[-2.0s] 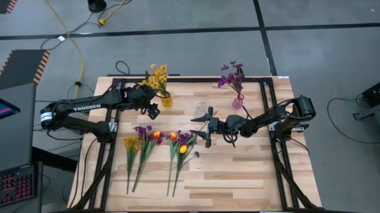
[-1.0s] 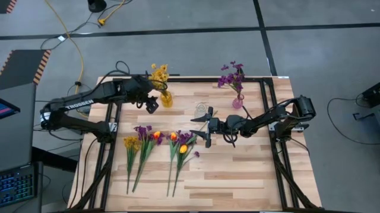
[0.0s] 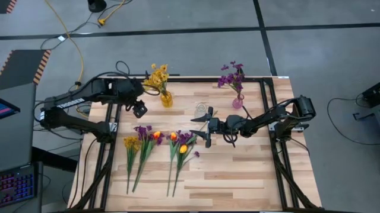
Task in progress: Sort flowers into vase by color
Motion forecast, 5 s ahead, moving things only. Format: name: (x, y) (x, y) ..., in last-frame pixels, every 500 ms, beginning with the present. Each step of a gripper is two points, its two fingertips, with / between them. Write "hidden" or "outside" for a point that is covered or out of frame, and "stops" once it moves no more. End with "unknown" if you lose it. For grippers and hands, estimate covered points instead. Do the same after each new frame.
yellow flower bunch: (131, 155) (131, 155) (131, 155) (131, 155) (131, 155) (131, 155) (131, 155) (132, 155) (133, 155) (137, 153) (145, 148)
robot's left gripper: (138, 96)/(144, 104) (130, 112)/(137, 118) (125, 132)/(133, 137) (124, 147)/(133, 150) (126, 155)/(135, 157) (126, 158)/(134, 160) (127, 158)/(135, 161) (130, 159)/(134, 160) (132, 160)/(132, 160) (135, 158)/(135, 158) (143, 152)/(143, 152)

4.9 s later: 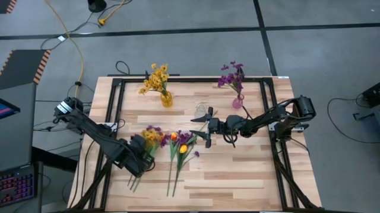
yellow flower bunch: (144, 149) (149, 142) (154, 132) (151, 123) (152, 117) (149, 110) (158, 109) (172, 106) (180, 98) (179, 93) (179, 93)
robot's left gripper: (143, 153)/(143, 153) (152, 144)/(152, 144) (161, 126)/(161, 126) (158, 114)/(158, 114) (158, 107)/(158, 107) (153, 101)/(153, 101) (161, 105)/(161, 105) (177, 103)/(177, 103) (186, 93)/(186, 93) (180, 85)/(180, 85) (178, 85)/(178, 85)

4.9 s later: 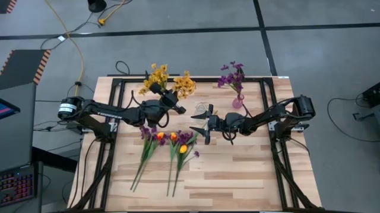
yellow flower bunch: (179, 93) (178, 91) (178, 90) (177, 89) (176, 88) (173, 88) (158, 90) (140, 92) (134, 92) stops
yellow flower bunch: (157, 82) (156, 80) (155, 80) (154, 80) (152, 79) stops
robot's left gripper: (179, 85)/(179, 85) (178, 84)/(178, 84) (177, 83)/(177, 83) (177, 83)/(177, 83) (174, 84)/(174, 84) (176, 82)/(176, 82) (163, 82)/(163, 82) (146, 86)/(146, 86) (141, 86)/(141, 86) stops
robot's right gripper: (190, 127)/(191, 117) (190, 127)/(191, 117) (190, 127)/(191, 117) (190, 127)/(191, 117) (190, 127)/(191, 117) (190, 127)/(191, 117) (182, 123)/(184, 113) (176, 114)/(180, 104) (161, 106)/(167, 97) (154, 96)/(160, 89) (155, 92)/(161, 86)

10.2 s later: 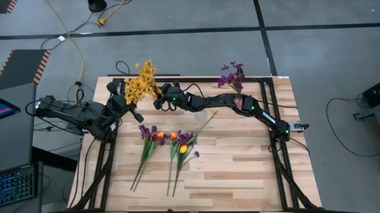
yellow flower bunch: (137, 93) (126, 87) (115, 80) (107, 76) (113, 81) (119, 87) (125, 91) (126, 89) (126, 86) (129, 85) (133, 86)
robot's left gripper: (144, 89)/(144, 89) (136, 85)/(136, 85) (124, 79)/(124, 79) (115, 73)/(115, 73) (117, 78)/(117, 78) (120, 86)/(120, 86) (134, 94)/(134, 94) (135, 91)/(135, 91) (133, 85)/(133, 85) (137, 84)/(137, 84) (143, 85)/(143, 85)

